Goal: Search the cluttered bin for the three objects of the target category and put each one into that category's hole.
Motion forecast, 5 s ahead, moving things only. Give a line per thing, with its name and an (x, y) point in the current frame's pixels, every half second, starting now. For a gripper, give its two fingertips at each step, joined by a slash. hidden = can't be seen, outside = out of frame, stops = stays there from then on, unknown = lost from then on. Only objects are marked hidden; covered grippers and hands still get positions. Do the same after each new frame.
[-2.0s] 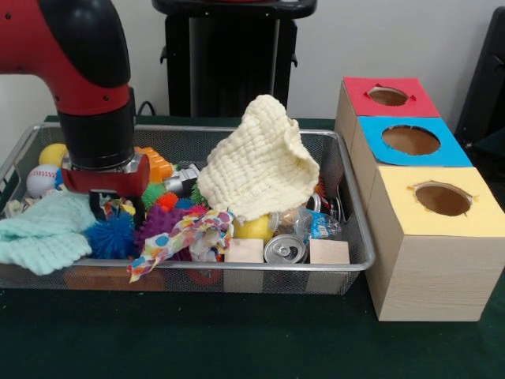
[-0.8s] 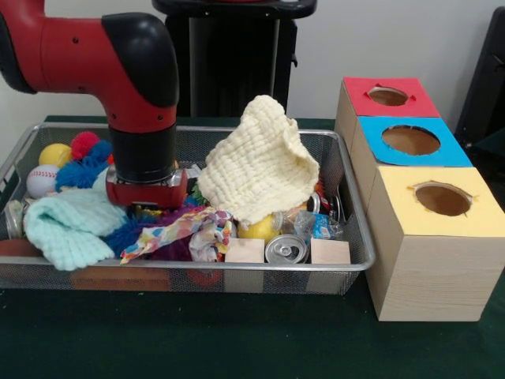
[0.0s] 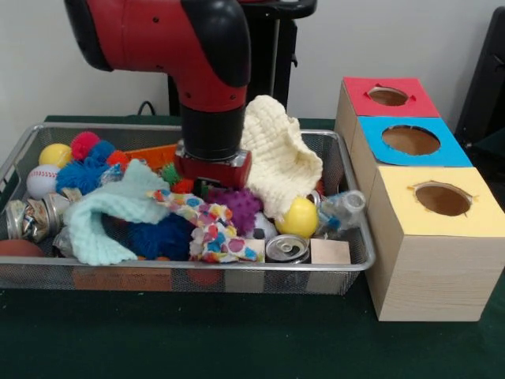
mint green cloth: (115, 211) (137, 212) (136, 212) (130, 212) (131, 212) (131, 212) (131, 212) (134, 212) (142, 212) (152, 212) (167, 210)
cream cloth: (275, 159) (292, 158) (289, 157) (272, 159) (271, 159) (271, 159) (271, 159) (271, 159) (271, 159) (271, 159) (276, 159)
long polka-dot paper: (208, 226) (213, 225) (211, 225) (207, 226) (204, 226) (204, 226) (204, 226) (206, 226) (212, 226) (215, 225) (220, 221)
dark blue spiky ball: (160, 236) (165, 237) (163, 236) (159, 235) (159, 235) (159, 235) (159, 235) (160, 236) (165, 238) (170, 239) (174, 239)
purple knobbly ball: (234, 210) (245, 206) (243, 207) (223, 212) (223, 214) (223, 214) (223, 214) (223, 214) (224, 214) (227, 214) (233, 213)
smooth yellow ball: (297, 218) (307, 220) stops
crushed plastic bottle: (339, 212) (347, 206) stops
blue fluffy toy: (81, 179) (82, 183) (82, 183) (82, 182) (82, 182) (82, 182) (82, 182) (88, 187) (97, 193) (100, 194) (102, 190)
crushed metal can: (63, 208) (64, 208) (64, 208) (64, 208) (64, 208) (64, 208) (64, 208) (72, 212) (86, 216) (92, 217) (96, 218)
crushed plastic bottle: (76, 242) (79, 242) (79, 242) (79, 242) (79, 242) (79, 242) (79, 242) (80, 242) (86, 241) stops
gripper: (229, 221)/(203, 216) (250, 218)/(225, 213) (247, 216)/(222, 211) (202, 171)/(177, 163) (131, 136)/(108, 126) (83, 159)/(59, 149) (77, 189)/(54, 181) (96, 212)/(72, 205) (132, 232)/(107, 227) (144, 231)/(119, 226) (190, 213)/(165, 209)

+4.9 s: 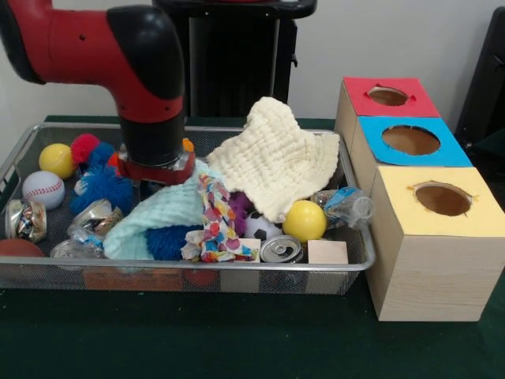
mint green cloth: (164, 212) (180, 204) (185, 200) (186, 197) (190, 192) (177, 191) (166, 193) stops
cream cloth: (274, 159) (285, 158) (290, 158) (290, 158) (294, 158) (287, 159) (279, 159) stops
long polka-dot paper: (219, 223) (224, 213) (225, 208) (225, 208) (229, 209) (223, 213) (217, 215) stops
crumpled polka-dot paper: hidden (170, 177) (171, 174) (175, 168) (189, 162) (186, 154) (156, 140) (133, 132) (128, 155) stops
dark blue spiky ball: (174, 239) (176, 238) (177, 236) (176, 234) (175, 233) (168, 235) (163, 237) stops
purple knobbly ball: (232, 212) (239, 213) (242, 213) (242, 213) (243, 213) (238, 213) (234, 213) stops
gripper: (173, 218)/(148, 214) (217, 211)/(191, 207) (224, 203)/(198, 198) (226, 201)/(201, 196) (240, 197)/(215, 191) (234, 191)/(210, 185) (151, 134)/(131, 126) (133, 86)/(115, 80) (104, 99)/(87, 95) (87, 133)/(68, 131) (88, 156)/(68, 155)

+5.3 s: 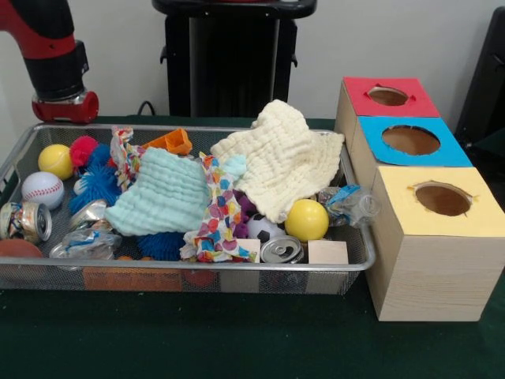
crumpled polka-dot paper: (126, 156) (126, 156) (126, 156) (126, 156) (126, 156) (126, 156) (127, 156) (128, 156) (129, 157) (135, 159) (125, 166)
orange plastic block: (164, 145) (164, 145) (164, 145) (164, 145) (164, 145) (164, 145) (165, 146) (166, 146) (172, 145) (189, 146) (212, 140)
yellow tennis ball: (57, 160) (57, 160) (57, 160) (57, 160) (57, 160) (57, 160) (58, 161) (61, 163) (65, 166) (81, 163) (58, 163)
pink pom-pom: (84, 150) (84, 150) (84, 150) (84, 150) (84, 150) (84, 150) (86, 151) (90, 154) (92, 153) (111, 150) (133, 153)
gripper: (90, 157)/(70, 156) (92, 154)/(71, 153) (80, 145)/(58, 144) (57, 119)/(35, 116) (27, 98)/(4, 94) (42, 112)/(18, 109) (66, 136)/(43, 135) (87, 151)/(65, 151) (97, 156)/(74, 156) (123, 160)/(101, 161) (170, 173)/(147, 175)

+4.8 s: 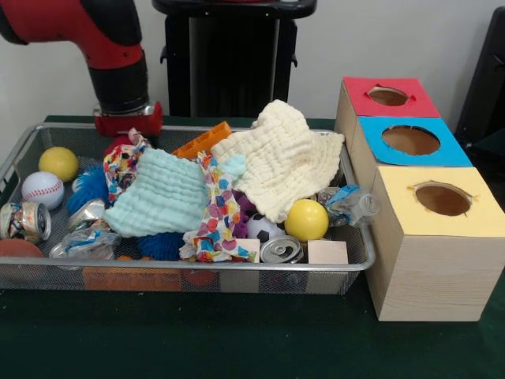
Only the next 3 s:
crumpled polka-dot paper: (126, 165) (123, 168) (123, 168) (121, 168) (118, 171) (114, 173) (118, 172)
orange plastic block: (203, 142) (226, 136) stops
pink pom-pom: (121, 152) (151, 156) (151, 156) (146, 157) (131, 160) (97, 165) (81, 169)
blue fluffy toy: (92, 190) (90, 191) (90, 191) (89, 191) (85, 193) (77, 198) (79, 205)
crushed metal can: (92, 217) (91, 217) (91, 217) (91, 217) (90, 218) (91, 219) (102, 221)
crushed plastic bottle: (87, 245) (87, 245) (87, 245) (87, 245) (87, 245) (89, 245) (99, 246)
gripper: (154, 170)/(131, 171) (183, 179)/(159, 181) (182, 179)/(159, 181) (179, 179)/(156, 182) (165, 181)/(142, 184) (127, 186)/(104, 188) (98, 188)/(74, 191)

